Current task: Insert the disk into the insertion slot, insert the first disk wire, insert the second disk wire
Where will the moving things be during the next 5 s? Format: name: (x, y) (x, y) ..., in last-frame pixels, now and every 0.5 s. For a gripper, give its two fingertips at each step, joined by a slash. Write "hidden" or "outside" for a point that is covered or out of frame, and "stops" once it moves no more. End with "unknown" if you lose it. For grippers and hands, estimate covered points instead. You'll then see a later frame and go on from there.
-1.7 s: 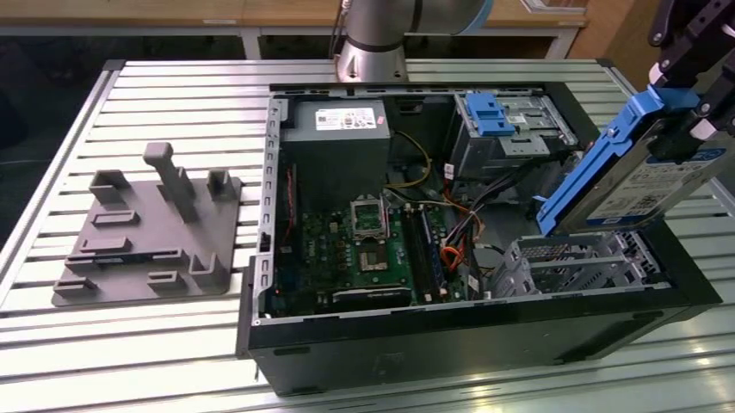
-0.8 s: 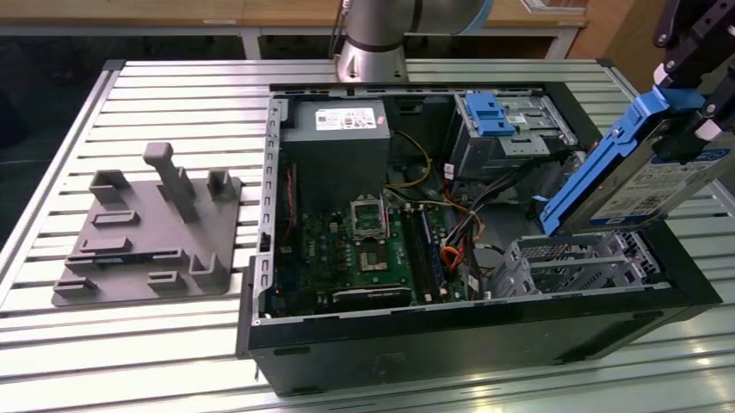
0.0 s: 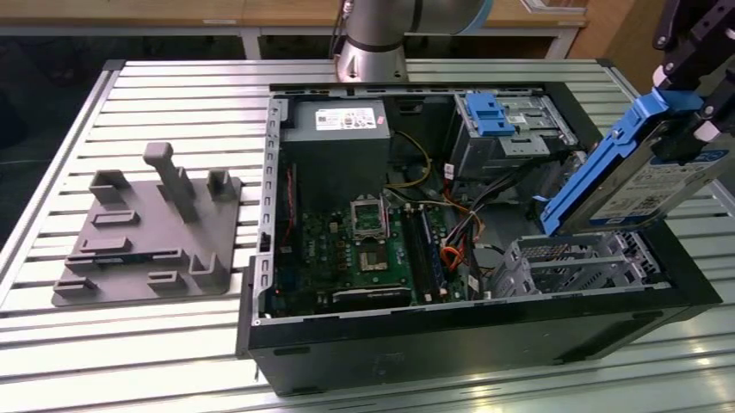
hard disk in blue caddy: (647, 169) (640, 171) (634, 173) (630, 177) (626, 181) (624, 184) (621, 186) stops
gripper: (644, 120)/(665, 148) (639, 122)/(658, 148) (634, 127)/(653, 154) (629, 133)/(647, 159) (626, 137)/(644, 164) (623, 141)/(641, 167) (621, 144)/(638, 171) (620, 148)/(637, 174) stops

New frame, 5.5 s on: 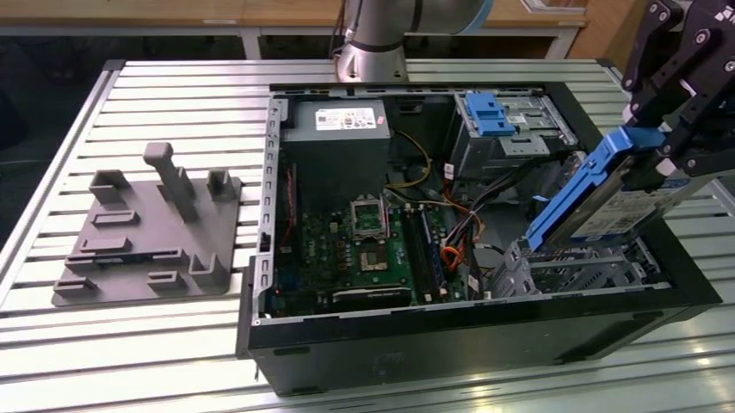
hard disk in blue caddy: (617, 190) (615, 192) (614, 193) (612, 195) (611, 196) (610, 197) (608, 198) (605, 201) (604, 203) stops
gripper: (617, 152)/(634, 178) (616, 154)/(632, 180) (614, 156)/(631, 182) (613, 157)/(629, 184) (612, 159)/(628, 185) (611, 161)/(627, 187) (609, 163)/(625, 189) (607, 167)/(622, 192) (604, 170)/(620, 195) (603, 172)/(618, 198) (600, 176)/(615, 201)

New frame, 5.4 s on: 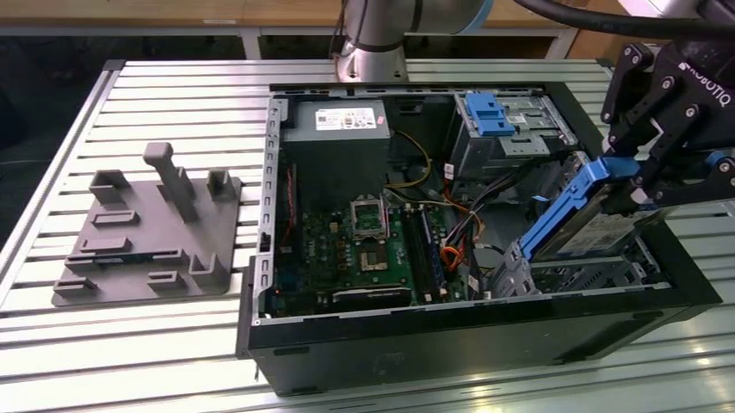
hard disk in blue caddy: (599, 208) (597, 209) (595, 211) (594, 213) (569, 245) (550, 270) stops
gripper: (598, 179)/(613, 204) (595, 183)/(610, 209) (591, 189)/(605, 214) (590, 191)/(604, 216) (587, 182)/(610, 224) (587, 181)/(610, 224) (586, 182)/(610, 225) (586, 182)/(610, 225) (585, 180)/(609, 223) (579, 170)/(602, 210) (591, 169)/(616, 208)

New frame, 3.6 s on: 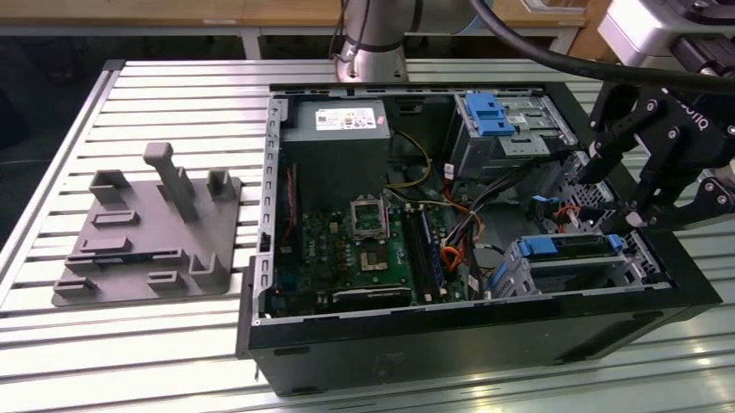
gripper: (586, 182)/(610, 225) (584, 179)/(608, 221) (580, 169)/(603, 209) (594, 169)/(619, 208) (606, 169)/(632, 207) (613, 170)/(639, 208) (612, 173)/(635, 211) (614, 177)/(635, 214) (611, 180)/(633, 216) stops

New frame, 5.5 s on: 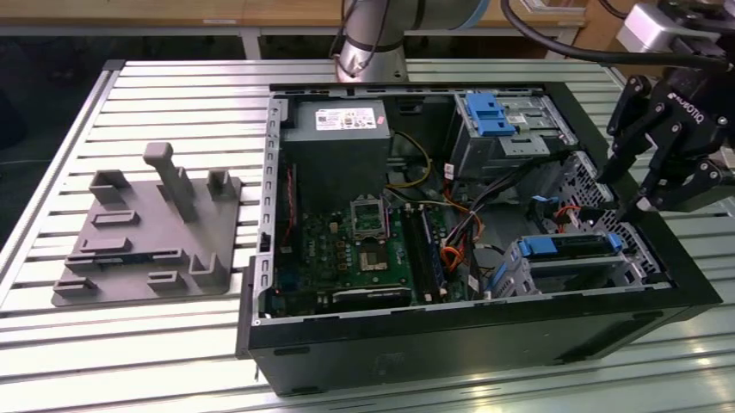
gripper: (603, 184)/(623, 217) (600, 194)/(613, 216) (597, 197)/(611, 220) (594, 198)/(608, 220) (591, 200)/(605, 222) (587, 196)/(600, 217) (590, 199)/(599, 214) (590, 200)/(599, 215) stops

